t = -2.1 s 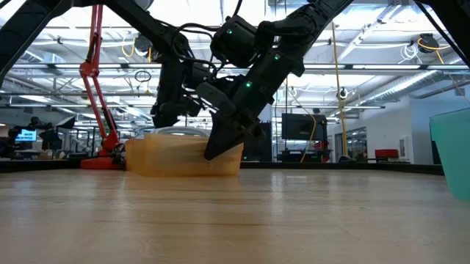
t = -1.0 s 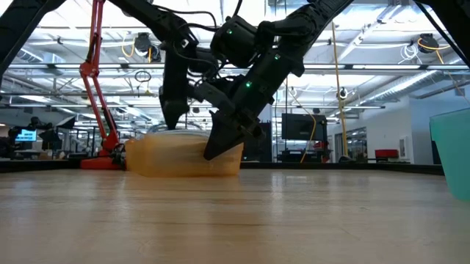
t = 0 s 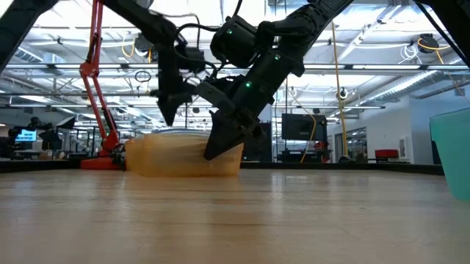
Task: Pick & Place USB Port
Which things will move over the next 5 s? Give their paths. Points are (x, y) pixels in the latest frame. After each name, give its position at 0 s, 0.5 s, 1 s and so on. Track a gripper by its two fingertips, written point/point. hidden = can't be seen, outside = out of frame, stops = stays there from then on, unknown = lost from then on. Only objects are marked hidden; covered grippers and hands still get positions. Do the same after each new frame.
orange translucent container: (184, 155) (184, 155) (184, 155) (180, 155) (178, 155) (178, 155) (180, 155) (198, 155) (211, 156) stops
coiled grey cable: (183, 146) (183, 146) (183, 145) (181, 146) (180, 146) (180, 146) (181, 146) (198, 146) (212, 147) stops
robot's left gripper: (173, 124)/(173, 124) (176, 142)/(176, 142) (171, 142)/(171, 142) (163, 134)/(163, 134) (142, 124)/(142, 124) (102, 136)/(102, 136) (112, 158)/(112, 158) (142, 153)/(142, 153) (173, 155)/(173, 155) (159, 139)/(159, 139) (165, 116)/(165, 116)
robot's right gripper: (206, 165)/(206, 165) (206, 165)/(206, 165) (207, 165)/(207, 165) (206, 165)/(206, 165) (207, 166)/(207, 166) (216, 142)/(216, 142) (225, 100)/(225, 100) (231, 99)/(231, 99) (235, 101)/(235, 101) (240, 104)/(240, 104) (260, 89)/(260, 89)

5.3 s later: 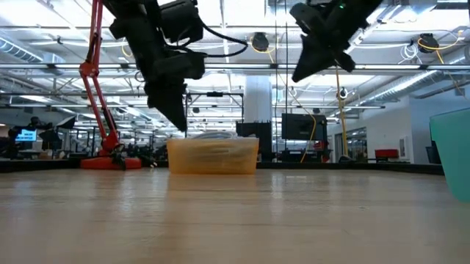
small grey cable bundle: hidden hidden hidden hidden hidden hidden hidden hidden (66, 154) (276, 28) hidden
robot's left gripper: (185, 130)/(185, 130) (194, 153)/(194, 153) (202, 150)/(202, 150) (207, 128)/(207, 128) (99, 73)/(101, 69) outside outside outside outside (297, 23)/(298, 20) outside
robot's right gripper: (290, 88)/(290, 88) (300, 90)/(300, 90) (298, 84)/(298, 84) (298, 84)/(298, 84) (328, 95)/(328, 95) (357, 61)/(357, 61) (370, 52)/(370, 52) (372, 36)/(372, 36) (379, 37)/(379, 37) (387, 45)/(387, 45) outside

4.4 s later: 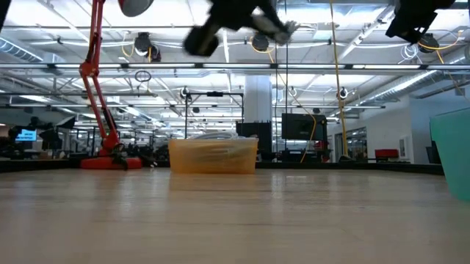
robot's left gripper: (278, 42)/(280, 39) outside outside outside outside outside outside (237, 35)/(251, 13) (210, 63)/(218, 52) (189, 94)/(194, 85) (191, 95)/(197, 85)
robot's right gripper: (385, 44)/(385, 44) outside outside outside outside outside outside outside outside outside outside

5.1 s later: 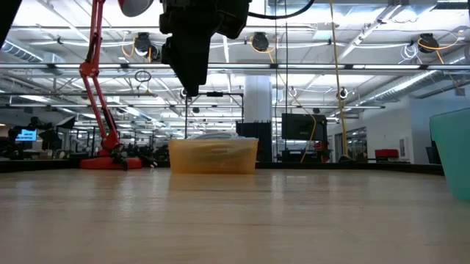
robot's left gripper: (192, 95)/(198, 85) (200, 94)/(206, 84) (213, 83)/(223, 74) (209, 36)/(220, 25) (208, 46)/(221, 36) (208, 49)/(221, 40) (207, 51)/(220, 42) (207, 51)/(220, 42) (209, 101)/(211, 99) (165, 108)/(165, 108) (140, 69)/(140, 69)
robot's right gripper: outside outside outside (359, 39)/(359, 39) (339, 62)/(339, 62) (360, 90)/(360, 90) (372, 64)/(372, 64) (363, 97)/(363, 97) (363, 104)/(363, 104) stops

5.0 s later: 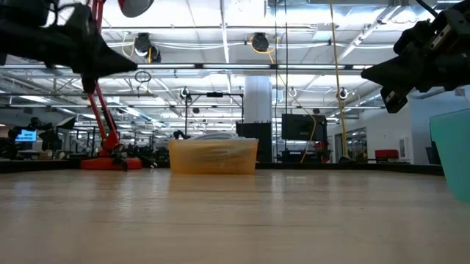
robot's left gripper: (140, 69)/(140, 69) (131, 76)/(131, 76) (129, 72)/(129, 72) (128, 86)/(128, 85) stops

